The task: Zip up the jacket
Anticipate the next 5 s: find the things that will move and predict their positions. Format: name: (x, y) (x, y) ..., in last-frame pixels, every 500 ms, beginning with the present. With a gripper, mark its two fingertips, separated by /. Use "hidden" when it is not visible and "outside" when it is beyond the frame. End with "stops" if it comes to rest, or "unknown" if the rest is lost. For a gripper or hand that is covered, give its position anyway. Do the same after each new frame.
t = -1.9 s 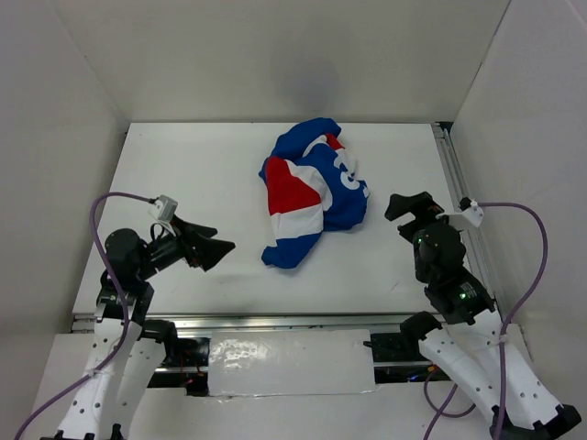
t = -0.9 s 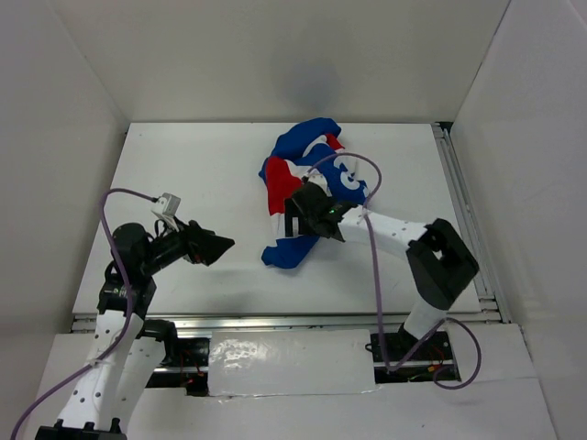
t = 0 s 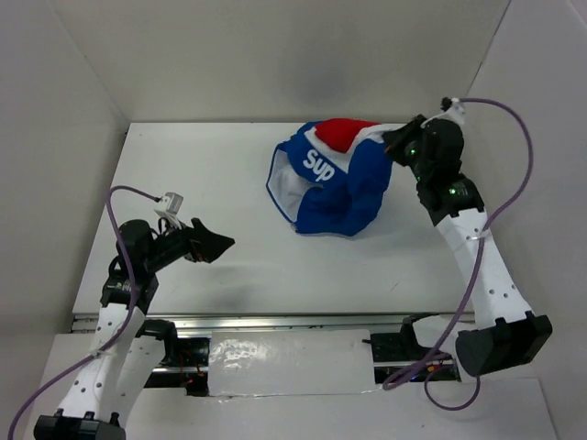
blue, red and white jacket: (333, 176) (355, 185) (356, 185) (356, 185) (356, 185) (352, 187) (339, 195) (287, 245) (279, 253) (279, 253) (290, 236)
robot's left gripper: (214, 234)/(233, 238) (224, 228)/(243, 225) (277, 224)/(301, 222) (268, 218)/(292, 213) (222, 224)/(245, 213) (209, 222)/(230, 209) (205, 217)/(227, 205) (219, 230)/(241, 220) (210, 270)/(232, 252) (221, 281)/(234, 269) (233, 232)/(233, 232)
robot's right gripper: (385, 135)/(385, 135) (412, 157)/(436, 179) (375, 219)/(402, 233) (323, 233)/(352, 231) (295, 232)/(320, 220) (310, 231)/(310, 231) (292, 159)/(292, 159) (328, 230)/(347, 242) (300, 189)/(325, 181) (277, 217)/(297, 206) (288, 201)/(288, 201)

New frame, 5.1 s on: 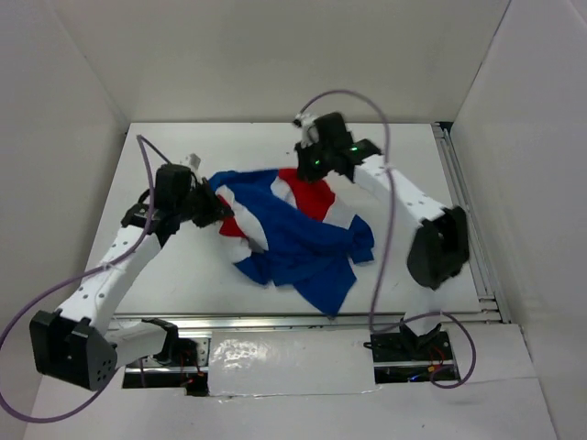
blue, red and white jacket: (293, 231) (300, 224) (307, 218) (308, 218) (311, 206) (313, 206) (305, 193) (303, 193) stops
robot's left gripper: (232, 212)/(232, 212) (202, 154)/(202, 154) (226, 130)/(226, 130) (236, 184)/(260, 175) (249, 250)/(272, 244) (264, 259)/(272, 257) (251, 230)/(252, 230) (240, 225)/(263, 218) (235, 231)/(259, 223) stops
robot's right gripper: (298, 177)/(298, 177) (395, 111)/(395, 111) (382, 103)/(382, 103) (336, 167)/(362, 172) (347, 233)/(373, 242) (339, 251)/(363, 259) (304, 246)/(325, 250) (300, 243)/(322, 241) (302, 252)/(320, 249) (303, 250)/(315, 248) (296, 253)/(323, 251)

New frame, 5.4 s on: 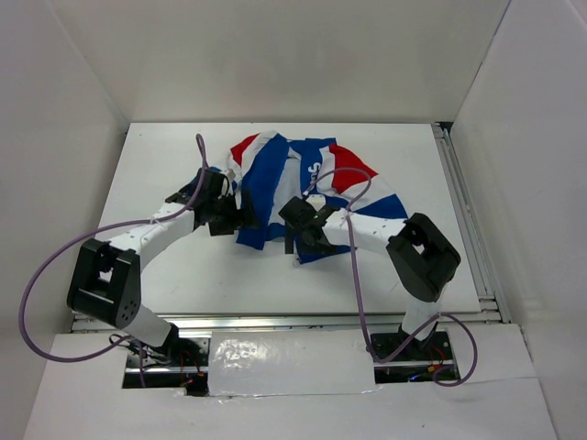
blue, red and white jacket: (300, 192) (299, 192) (298, 192) (296, 195) (295, 196) (295, 196) (297, 196) (291, 201) (287, 208) (284, 214) (284, 214)
robot's left gripper: (234, 232)/(259, 226) (235, 230)/(259, 224) (235, 230)/(258, 224) (238, 232)/(262, 228) (229, 240)/(252, 235) (230, 241)/(251, 237) (237, 243)/(250, 241) (259, 248)/(259, 248) (269, 248)/(269, 248) (261, 271)/(264, 271) (260, 278)/(262, 278)
robot's right gripper: (295, 251)/(324, 251) (298, 250)/(325, 251) (306, 250)/(311, 250) (302, 257)/(302, 257) (311, 245)/(311, 245) (313, 245)/(313, 245) (316, 248)/(316, 248) (316, 247)/(316, 247) (297, 249)/(297, 249) (277, 244)/(277, 244) (280, 246)/(280, 246)

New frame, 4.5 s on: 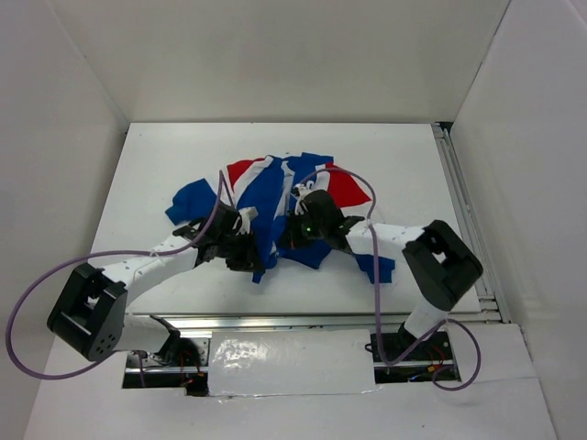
blue, red and white jacket: (284, 214) (284, 214) (283, 212) (282, 211) (284, 204) (286, 197) stops
robot's left gripper: (262, 270)/(264, 270) (259, 278)/(263, 278) (267, 271)/(267, 271) (281, 247)/(281, 247) (276, 249)/(276, 249) (278, 252)/(278, 252) (285, 232)/(285, 232) (282, 236)/(282, 236) (281, 239)/(281, 239) (279, 244)/(279, 244) (279, 245)/(279, 245)
robot's right gripper: (279, 244)/(279, 244) (280, 246)/(280, 246) (287, 250)/(287, 250) (301, 256)/(301, 256) (313, 272)/(313, 272) (319, 247)/(319, 247) (308, 235)/(309, 235) (312, 258)/(332, 253) (289, 264)/(317, 255) (292, 265)/(317, 259) (301, 258)/(301, 258)

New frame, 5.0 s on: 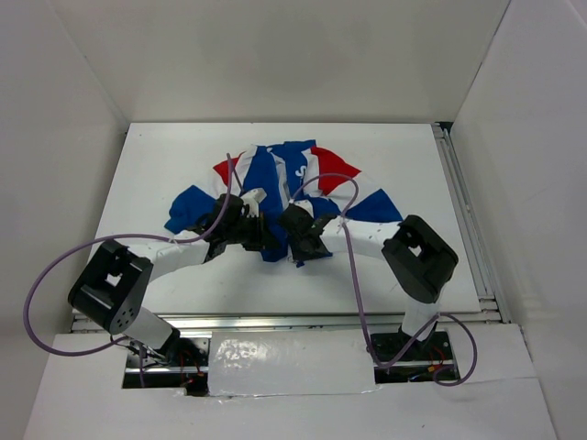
blue, red and white jacket: (287, 198) (287, 198) (301, 231) (305, 236) (305, 241) stops
robot's left gripper: (279, 245)/(279, 245) (282, 231)/(282, 231) (286, 202)/(286, 202) (285, 218)/(285, 218) (285, 206)/(285, 206) stops
robot's right gripper: (300, 258)/(302, 258) (303, 233)/(303, 233) (310, 197)/(310, 197) (308, 195)/(308, 195) (303, 215)/(303, 215) (302, 215)/(302, 215) (304, 213)/(304, 213) stops

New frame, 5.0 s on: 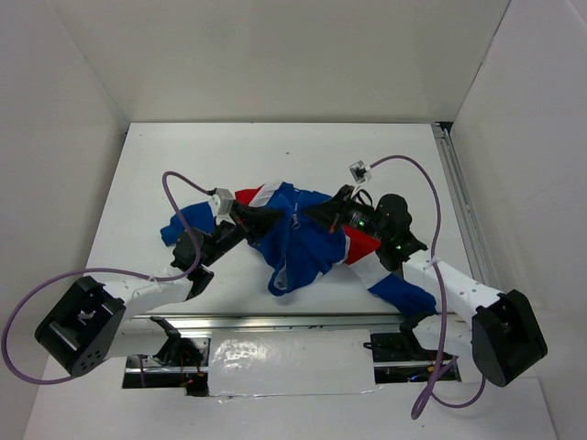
robot's left gripper: (282, 209)/(282, 209) (283, 210)/(283, 210) (282, 211)/(282, 211) (279, 205)/(279, 205) (281, 204)/(281, 204) (282, 204)/(282, 204) (282, 205)/(282, 205) (282, 209)/(282, 209) (285, 219)/(285, 219) (289, 230)/(289, 230) (291, 235)/(291, 235)

